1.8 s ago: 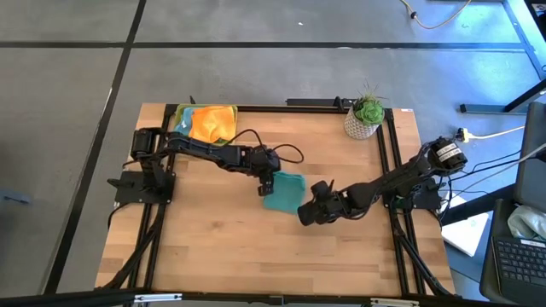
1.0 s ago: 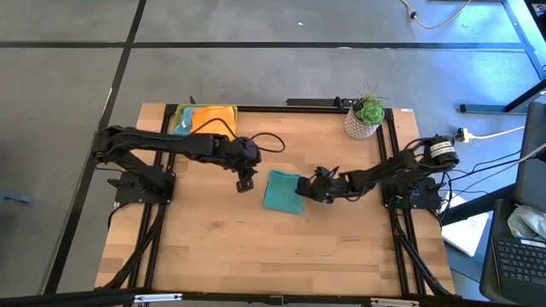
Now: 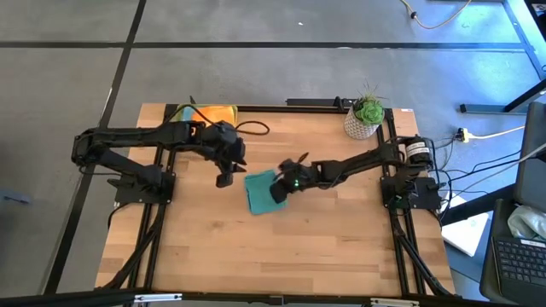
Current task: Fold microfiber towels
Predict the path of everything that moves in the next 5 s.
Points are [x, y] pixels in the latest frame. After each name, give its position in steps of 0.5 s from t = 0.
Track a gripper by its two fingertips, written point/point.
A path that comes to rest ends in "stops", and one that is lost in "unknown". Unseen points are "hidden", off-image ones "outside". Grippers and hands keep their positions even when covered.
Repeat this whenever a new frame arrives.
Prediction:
teal microfiber towel: [265, 192] [260, 186] [258, 183] [260, 182] [261, 182] [260, 182] [260, 180] [261, 178] [260, 177] [246, 169] [232, 162]
robot's left gripper: [246, 165]/[245, 170] [251, 162]/[249, 171] [256, 156]/[255, 162] [254, 176]/[251, 178] [258, 173]/[257, 176] [267, 165]/[265, 168] [271, 169]/[269, 172] [269, 175]/[267, 181] [268, 175]/[266, 180] [265, 175]/[265, 175] [236, 163]/[236, 163]
robot's right gripper: [274, 188]/[275, 188] [264, 184]/[264, 184] [266, 178]/[266, 178] [268, 174]/[268, 173] [268, 169]/[268, 168] [268, 177]/[268, 176] [268, 175]/[268, 175] [270, 173]/[270, 173] [270, 174]/[270, 173] [272, 175]/[272, 173] [271, 173]/[271, 168]

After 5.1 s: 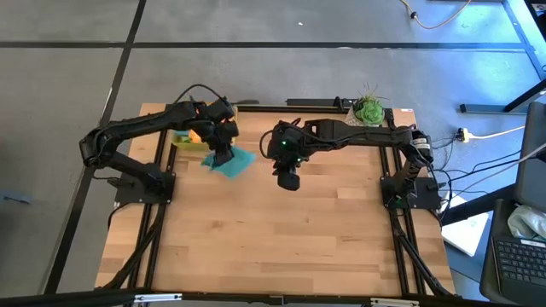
teal microfiber towel: [229, 160] [216, 140] [208, 127] [203, 123] stops
robot's left gripper: [234, 158]/[234, 158] [216, 129]/[216, 129] [211, 121]/[211, 121] [204, 115]/[204, 115] [197, 118]/[201, 119] [198, 108]/[201, 111] [204, 109]/[206, 112] [198, 122]/[201, 125] [201, 118]/[203, 121] [182, 142]/[184, 143] [186, 152]/[186, 152]
robot's right gripper: [273, 174]/[273, 168] [282, 177]/[282, 171] [286, 178]/[286, 172] [285, 173]/[286, 167] [280, 166]/[281, 160] [279, 167]/[281, 160] [279, 167]/[281, 161] [281, 175]/[282, 170] [305, 166]/[305, 165] [321, 171]/[322, 171] [335, 171]/[335, 170]

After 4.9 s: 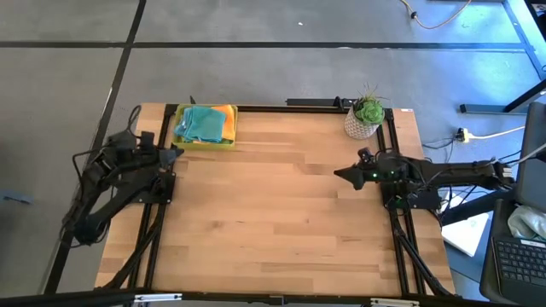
robot's left gripper: [184, 150]/[184, 150] [190, 156]/[190, 156] [202, 150]/[202, 150] [216, 159]/[216, 159] [217, 151]/[217, 151] [213, 136]/[213, 136] [222, 163]/[222, 163] [223, 170]/[223, 170] [223, 165]/[223, 165] stops
robot's right gripper: [333, 172]/[333, 172] [345, 171]/[345, 171] [345, 172]/[345, 172] [345, 173]/[345, 173] [345, 169]/[345, 169] [347, 157]/[347, 156] [341, 162]/[341, 161] [346, 153]/[347, 152] [341, 171]/[341, 170] stops

